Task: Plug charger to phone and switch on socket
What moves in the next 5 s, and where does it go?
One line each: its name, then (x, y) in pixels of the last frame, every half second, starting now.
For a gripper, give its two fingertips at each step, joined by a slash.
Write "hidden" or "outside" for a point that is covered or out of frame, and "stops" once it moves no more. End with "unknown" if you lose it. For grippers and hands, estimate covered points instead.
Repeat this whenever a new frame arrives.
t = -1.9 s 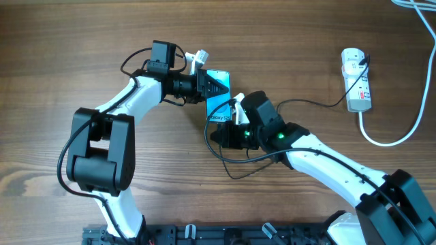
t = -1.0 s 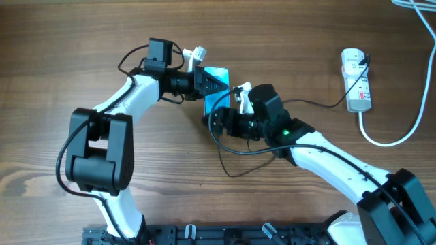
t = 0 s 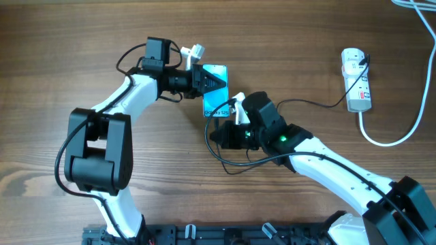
blue-screen smartphone: (215, 91) (210, 98) (204, 107) (203, 108) (206, 108) (208, 108) stops
robot's left gripper: (225, 86)/(225, 86) (219, 92)/(219, 92) (203, 98)/(205, 98) (199, 103)/(208, 101) (198, 102)/(209, 100) (172, 100)/(178, 97) (161, 102)/(186, 88) stops
robot's right gripper: (211, 134)/(211, 134) (237, 114)/(260, 124) (243, 112)/(267, 122) (243, 112)/(267, 122) (243, 111)/(267, 122) (243, 111)/(267, 122) (243, 111)/(267, 122) (285, 79)/(318, 97) (366, 82)/(388, 111) (370, 84)/(386, 112) (368, 79)/(381, 106)

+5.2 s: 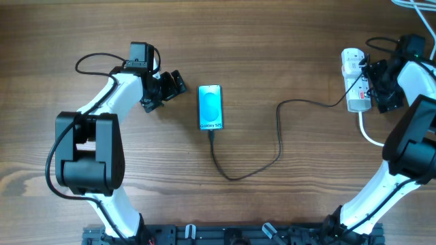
black charger cable: (279, 131) (279, 131) (279, 131) (282, 133) (287, 136) stops
robot's left gripper: (161, 103)/(186, 89) (161, 103)/(186, 89) (161, 103)/(186, 89) (161, 103)/(186, 89) (161, 103)/(186, 89) (161, 103)/(186, 89) (161, 103)/(186, 89) (161, 103)/(186, 89) (176, 78)/(205, 69) (172, 76)/(203, 68) (173, 110)/(201, 102)
robot's right gripper: (367, 78)/(379, 106) (366, 79)/(378, 106) (356, 82)/(372, 108) (366, 79)/(392, 102) (374, 64)/(401, 85) stops

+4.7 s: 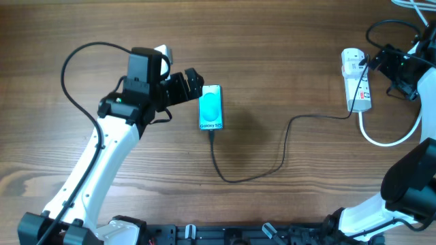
robot's left gripper: (172, 88)/(202, 80) (173, 121)/(200, 115) (164, 147)/(191, 143) (142, 151)/(169, 144) (124, 128)/(159, 131) (118, 128)/(156, 131) stops
robot's right gripper: (374, 63)/(401, 84) (374, 63)/(401, 84) (374, 63)/(401, 84) (374, 63)/(401, 84) (374, 63)/(401, 84) (374, 63)/(401, 84) (374, 63)/(401, 84) (374, 63)/(401, 84) (374, 63)/(401, 84) (401, 42)/(433, 66) (335, 35)/(371, 48)

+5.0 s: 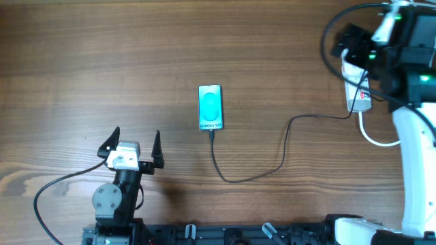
robot's right gripper: (335, 35)/(371, 48) (305, 99)/(338, 109) (307, 112)/(341, 121) (303, 100)/(338, 96) (282, 130)/(311, 120) (283, 139)/(313, 127) (288, 142)/(320, 131) (300, 131)/(337, 121) (307, 128)/(346, 122) stops

